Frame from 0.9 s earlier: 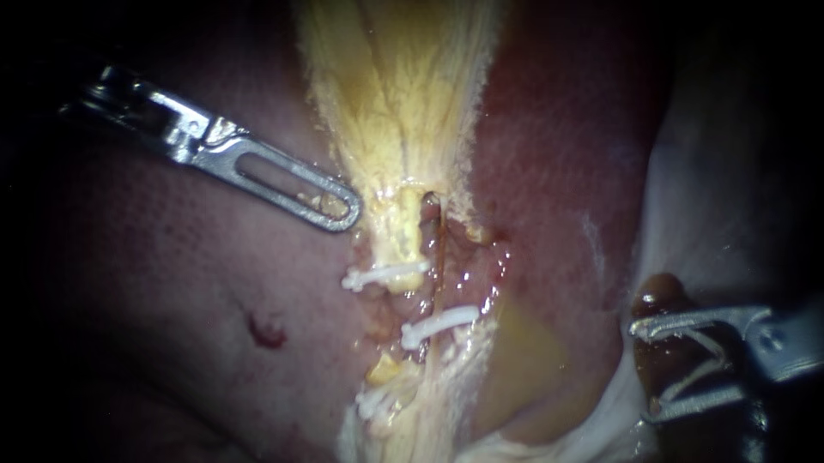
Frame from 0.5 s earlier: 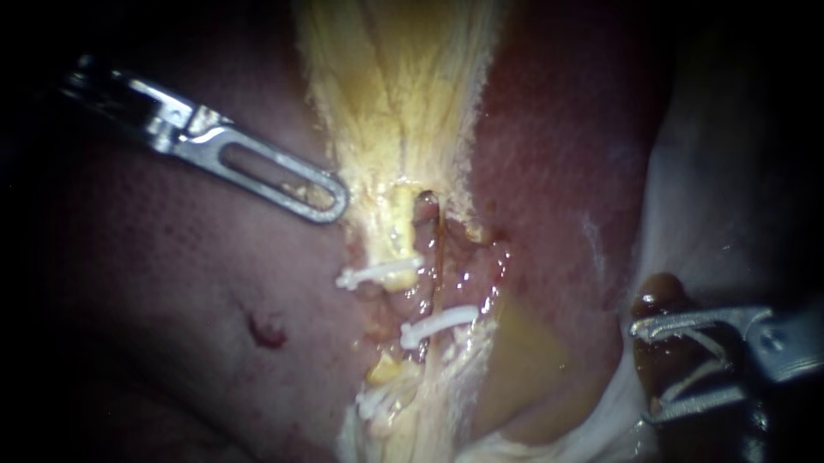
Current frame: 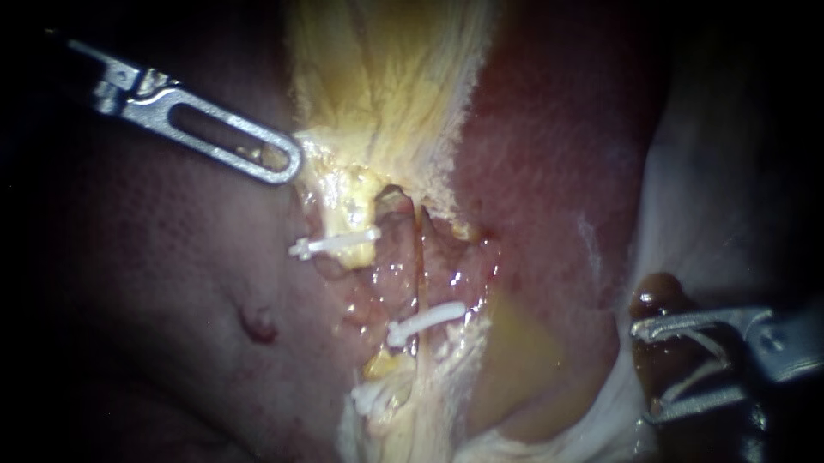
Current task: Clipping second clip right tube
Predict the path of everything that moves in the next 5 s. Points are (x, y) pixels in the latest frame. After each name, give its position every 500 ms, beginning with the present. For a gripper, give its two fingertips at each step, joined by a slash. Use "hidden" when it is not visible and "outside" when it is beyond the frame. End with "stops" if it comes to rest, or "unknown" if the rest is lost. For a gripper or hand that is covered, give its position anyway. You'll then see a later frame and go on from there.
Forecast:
white surgical clip: (691, 363) (646, 338) (576, 316) (515, 297) (490, 288) (470, 294) (454, 311) (438, 328) (431, 338) stops
right gripper: (633, 329)/(648, 417) (587, 309)/(596, 394) (526, 291)/(528, 366) (472, 275)/(469, 342) (451, 266)/(444, 327) (431, 273)/(424, 332) (411, 290)/(408, 348) (392, 307)/(391, 365) (380, 321)/(388, 376) (374, 332)/(392, 384) (377, 339)/(391, 375)

